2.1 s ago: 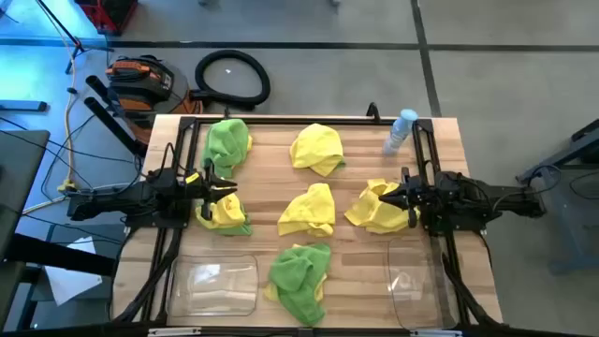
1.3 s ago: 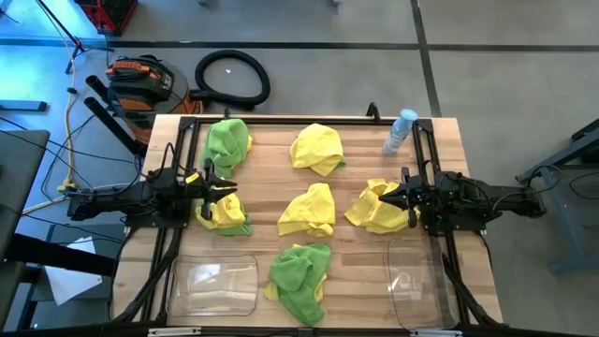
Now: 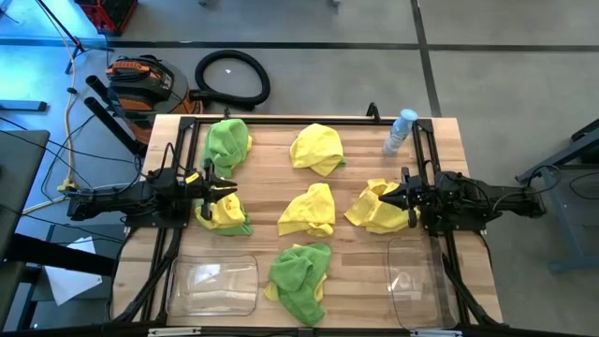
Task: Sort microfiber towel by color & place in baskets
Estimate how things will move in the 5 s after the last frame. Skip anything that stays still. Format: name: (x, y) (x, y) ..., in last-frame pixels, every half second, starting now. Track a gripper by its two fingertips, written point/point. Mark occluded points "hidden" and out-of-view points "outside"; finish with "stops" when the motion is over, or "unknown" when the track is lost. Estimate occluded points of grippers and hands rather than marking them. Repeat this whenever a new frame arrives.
green microfiber towel: (225, 146) (225, 146) (225, 146) (225, 146) (225, 146) (225, 146) (225, 146) (225, 146) (229, 139) (233, 165) (238, 219)
robot's left gripper: (237, 186)/(237, 189) (237, 186)/(237, 189) (234, 175)/(234, 178) (232, 166)/(232, 170) (231, 145)/(237, 150) (217, 134)/(227, 135) (216, 142)/(226, 143) (223, 147)/(223, 147) (223, 129)/(223, 129) (217, 145)/(217, 145) (225, 210)/(225, 210)

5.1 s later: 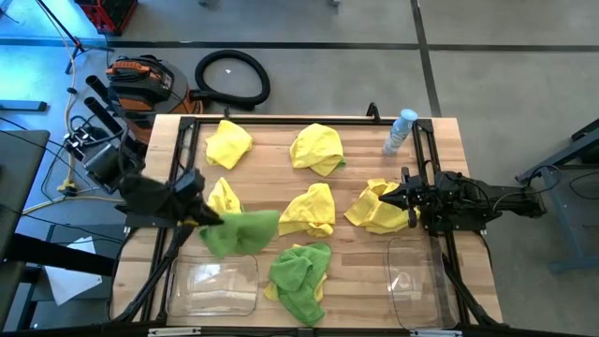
green microfiber towel: (239, 233) (225, 270) (222, 281) (217, 285) (217, 285) (213, 285) stops
robot's left gripper: (222, 223)/(222, 223) (210, 270)/(210, 270) (194, 274)/(194, 274) (206, 290)/(206, 290) (194, 281)/(194, 281) (200, 282)/(200, 282) (200, 280)/(200, 281) (197, 278)/(199, 286) (192, 277)/(194, 286) (202, 267)/(205, 276) (218, 253)/(222, 261)

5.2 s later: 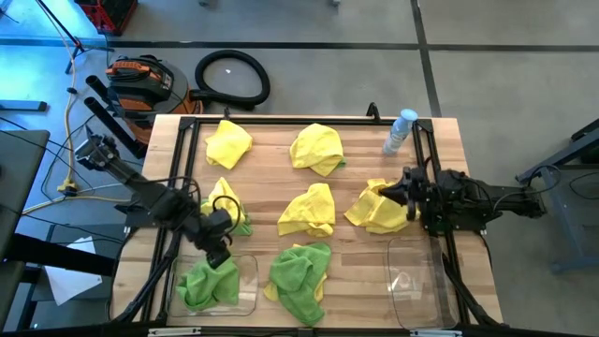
yellow microfiber towel: (381, 209) (381, 209) (381, 209) (381, 209) (381, 209) (379, 209) (373, 208) (378, 209) (415, 264) (425, 280) (415, 282)
robot's left gripper: (222, 249)/(227, 255) (239, 221)/(243, 227) (264, 184)/(265, 192) (254, 168)/(255, 176) (248, 166)/(248, 174) (248, 166)/(248, 174) (248, 165)/(248, 174) (248, 165)/(248, 174) (248, 165)/(248, 173) (247, 161)/(248, 169) (247, 161)/(248, 169)
robot's right gripper: (378, 191)/(378, 191) (382, 174)/(382, 174) (386, 154)/(386, 154) (394, 186)/(396, 185) (381, 206)/(395, 205) (382, 207)/(386, 207) (385, 194)/(385, 194) (396, 194)/(396, 194) (440, 257)/(440, 257) (455, 271)/(455, 271) (421, 281)/(421, 281)

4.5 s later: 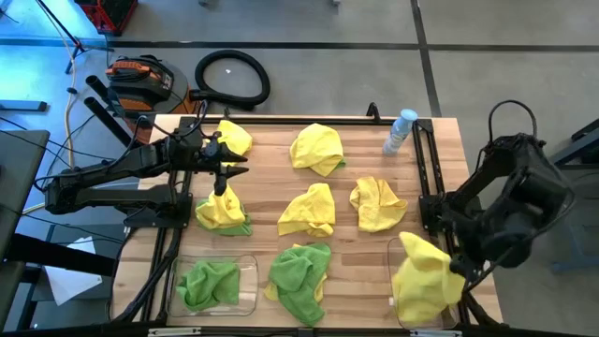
yellow microfiber towel: (425, 280) (415, 282) stops
robot's left gripper: (247, 161)/(248, 169) (247, 161)/(248, 169) (247, 161)/(248, 169) (247, 160)/(248, 168) (245, 154)/(247, 162) (254, 153)/(255, 163) (273, 175)/(275, 184) (303, 197)/(306, 206) (302, 210)/(305, 217) (303, 210)/(303, 211) (305, 189)/(305, 189)
robot's right gripper: (455, 271)/(455, 271) (421, 281)/(421, 281) (414, 278)/(414, 278) (416, 283)/(417, 276) (418, 269)/(424, 263) (377, 230)/(383, 224) (379, 214)/(380, 211) (387, 205)/(388, 201) stops

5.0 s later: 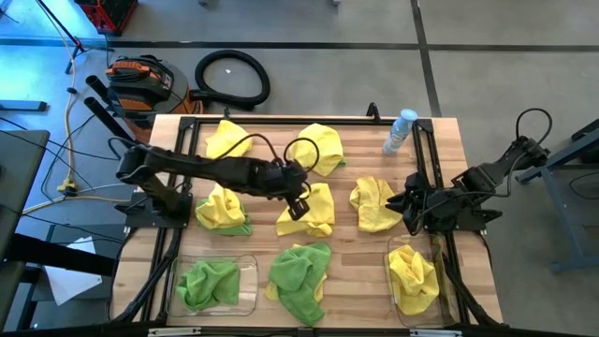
yellow microfiber towel: (309, 212) (309, 212) (311, 217) (316, 209) (336, 204) (335, 210) (330, 213) (326, 207) (323, 204) (359, 212) (402, 241)
robot's left gripper: (305, 189)/(305, 189) (301, 194)/(305, 199) (302, 208)/(304, 212) (319, 194)/(319, 194) (334, 186)/(334, 186) (348, 192)/(348, 192) (336, 195)/(336, 195) (341, 197)/(341, 197) (343, 196)/(343, 196) (338, 187)/(340, 193) (315, 191)/(316, 199)
robot's right gripper: (385, 206)/(387, 202) (385, 206)/(387, 202) (385, 205)/(387, 201) (384, 203)/(386, 199) (364, 203)/(365, 193) (342, 211)/(342, 191) (333, 214)/(333, 193) (326, 206)/(327, 185) (324, 199)/(324, 198) (361, 203)/(361, 203) (411, 235)/(411, 235)

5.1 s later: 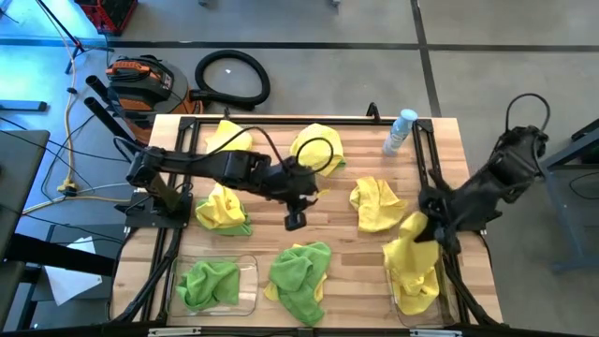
yellow microfiber towel: (411, 248) (414, 268) (420, 281) (417, 286) stops
robot's left gripper: (311, 194)/(312, 202) (281, 199)/(282, 206) (270, 204)/(271, 211) (272, 202)/(273, 209) (272, 202)/(273, 208) (272, 201)/(273, 207) (272, 201)/(273, 207) (272, 200)/(273, 207) (273, 199)/(273, 207) (270, 204)/(271, 208) (261, 206)/(262, 208)
robot's right gripper: (417, 242)/(417, 242) (423, 260)/(423, 260) (422, 287)/(422, 287) (422, 302)/(422, 302) (419, 301)/(421, 298) (423, 302)/(428, 295) (414, 294)/(414, 294) (413, 289)/(413, 289) (415, 284)/(415, 284) (407, 236)/(407, 236) (351, 221)/(351, 221)

